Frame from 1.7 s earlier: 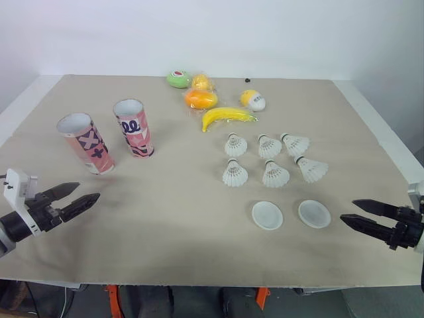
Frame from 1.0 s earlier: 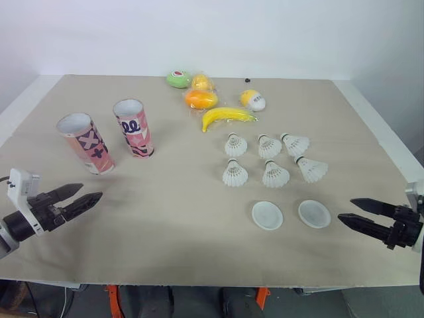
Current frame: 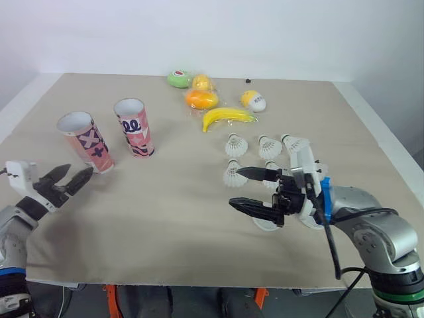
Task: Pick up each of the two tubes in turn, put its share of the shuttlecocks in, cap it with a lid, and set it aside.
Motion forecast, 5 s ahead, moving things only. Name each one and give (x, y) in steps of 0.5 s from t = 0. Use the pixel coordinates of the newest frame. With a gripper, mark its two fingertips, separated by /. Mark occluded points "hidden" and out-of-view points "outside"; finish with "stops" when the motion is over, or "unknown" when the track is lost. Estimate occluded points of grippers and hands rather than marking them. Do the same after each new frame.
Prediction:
pink tube with X pattern: (86, 144) (89, 141) (93, 138) (95, 137) (95, 136) (112, 164) (133, 189) (140, 191) (146, 192) (151, 193) (152, 192)
left gripper: (71, 164)/(93, 168) (82, 154)/(106, 160) (92, 146)/(118, 155) (97, 146)/(122, 157) (98, 144)/(121, 153) (116, 173)/(129, 188) (136, 201)/(135, 219) (141, 204)/(138, 222) (148, 205)/(144, 223) (153, 206)/(149, 224) (153, 206)/(150, 224)
right gripper: (235, 171)/(229, 201) (236, 168)/(226, 197) (236, 165)/(223, 194) (237, 163)/(224, 193) (238, 165)/(225, 195) (235, 177)/(220, 199) (231, 177)/(213, 190) (231, 172)/(213, 181) (228, 170)/(212, 177) (227, 168)/(212, 174) (227, 169)/(211, 180)

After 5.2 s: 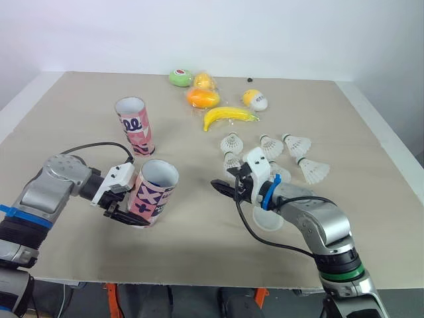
pink tube with X pattern: (152, 192) (156, 192) (158, 192) (159, 193) (160, 194) (162, 191) stops
white shuttlecock: (233, 166) (242, 161) (245, 159) (236, 158) (215, 151) (187, 158) hidden hidden hidden hidden hidden
white shuttlecock: (231, 144) (231, 144) (231, 144) (231, 144) (231, 144) (231, 144) (231, 144) (231, 144) (236, 141) (232, 135) (214, 135)
white shuttlecock: (278, 174) (288, 169) (292, 166) (292, 166) hidden (292, 166) (292, 166) hidden hidden hidden (292, 166)
left gripper: (154, 206)/(150, 224) (158, 206)/(154, 223) (160, 205)/(156, 223) (160, 206)/(157, 224) (162, 207)/(159, 226) (164, 205)/(160, 223) (165, 205)/(162, 223) stops
right gripper: (227, 170)/(211, 182) (238, 163)/(222, 175) (243, 162)/(230, 169) (238, 164)/(232, 167) (222, 162)/(221, 164) (201, 166)/(199, 169) (200, 150)/(203, 180) (232, 146)/(217, 156) (234, 139)/(221, 150) (232, 137)/(228, 141) (223, 145)/(222, 147)

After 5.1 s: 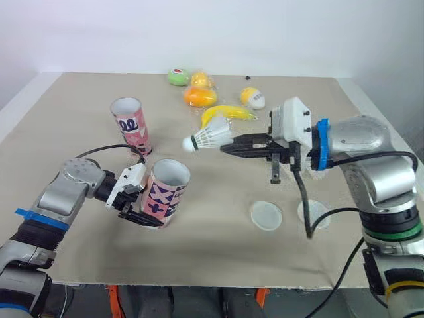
pink tube with X pattern: (165, 193) (166, 192) (167, 191) (169, 191) (171, 192) (171, 192) (171, 192) (172, 191) (173, 190) (175, 188) (176, 187)
white shuttlecock: (209, 136) (182, 162) (168, 189) (170, 189) (172, 189) (172, 189) (172, 189) hidden hidden hidden hidden
white shuttlecock: (292, 166) (292, 166) (292, 166) (292, 166) (292, 166) (292, 166) (276, 168) (243, 167) (204, 162) (189, 169) (179, 180)
left gripper: (167, 206)/(164, 225) (168, 205)/(164, 223) (170, 205)/(166, 223) (172, 205)/(168, 223) (174, 206)/(169, 224) (174, 206)/(169, 224) (174, 206)/(169, 224) (175, 205)/(170, 223) (177, 203)/(172, 221) (178, 202)/(173, 219) (179, 200)/(174, 218)
right gripper: (221, 146)/(220, 149) (197, 171)/(196, 174) (189, 145)/(197, 184) (308, 162)/(289, 178) (307, 171)/(288, 182) (297, 172)/(287, 176) (278, 177)/(274, 178) (248, 176)/(247, 178) (216, 170)/(215, 172) (198, 159)/(198, 163) (184, 148)/(185, 153)

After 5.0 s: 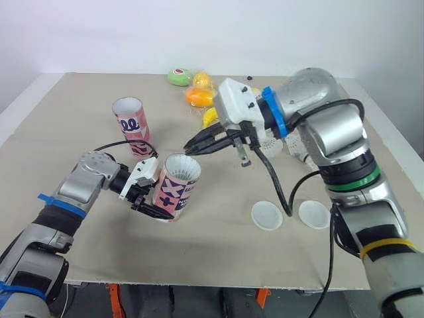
pink tube with X pattern: (176, 187) (177, 187) (176, 187) (182, 184) (193, 181) (204, 186) (213, 190) stops
white shuttlecock: (179, 180) (179, 182) hidden (184, 178) (194, 175) (204, 180) (213, 184) (214, 186) (214, 186) hidden hidden
round white plastic lid: (267, 215) (267, 215) (267, 215) (267, 215) (267, 215) (267, 215) (267, 211) (253, 182) (222, 161) (216, 174) (218, 173)
left gripper: (179, 200)/(174, 218) (179, 200)/(174, 218) (178, 199)/(173, 217) (185, 197)/(183, 214) (197, 193)/(198, 211) (208, 197)/(210, 214) (217, 200)/(221, 218) stops
right gripper: (184, 148)/(185, 153) (172, 182)/(175, 185) (168, 185)/(171, 189) (203, 160)/(207, 170) (240, 157)/(245, 175) (250, 181)/(253, 192) (260, 197)/(261, 202) (244, 165)/(245, 170) (210, 144)/(212, 148) (203, 160)/(205, 164) (204, 160)/(207, 164)

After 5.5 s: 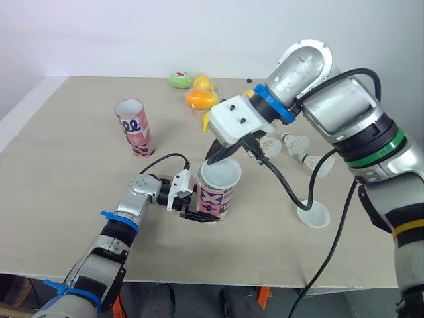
round white plastic lid: (221, 172) (217, 171) (216, 171) (216, 172) (218, 173) (215, 168) (217, 174) (215, 174) stops
right gripper: (205, 160)/(208, 164) (202, 159)/(205, 163) (201, 159)/(204, 163) (200, 158)/(203, 162) (203, 160)/(205, 164) (199, 154)/(201, 158) (200, 162)/(203, 166) (198, 163)/(204, 171) (197, 157)/(206, 171) (197, 140)/(207, 163) (202, 164)/(207, 173)

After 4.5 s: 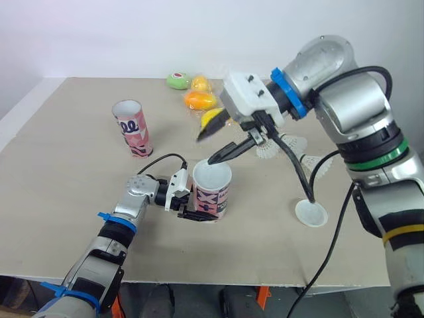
pink tube with X pattern: (211, 191) (211, 191) (212, 192) (217, 192) (211, 190) (208, 191) (204, 189) (208, 186) (277, 178) (362, 169) (398, 168)
round white plastic lid: (212, 174) (212, 175) (213, 176) (219, 176) (211, 174) (207, 175) (203, 173) (208, 168) (286, 157) (383, 145) (423, 145)
left gripper: (215, 200)/(219, 218) (215, 200)/(218, 218) (216, 201)/(219, 219) (219, 193)/(220, 223) (188, 193)/(187, 217) (174, 164)/(176, 191) (174, 169)/(175, 199) (181, 174)/(181, 206) (200, 169)/(201, 200) (222, 161)/(225, 192) (232, 151)/(238, 180)
right gripper: (197, 140)/(207, 163) (202, 164)/(207, 173) (197, 157)/(203, 168) (231, 165)/(241, 205) (235, 177)/(233, 212) (214, 181)/(213, 213) (203, 179)/(199, 208) (203, 178)/(199, 202) (272, 169)/(265, 186) (357, 158)/(347, 168) (387, 163)/(370, 173)

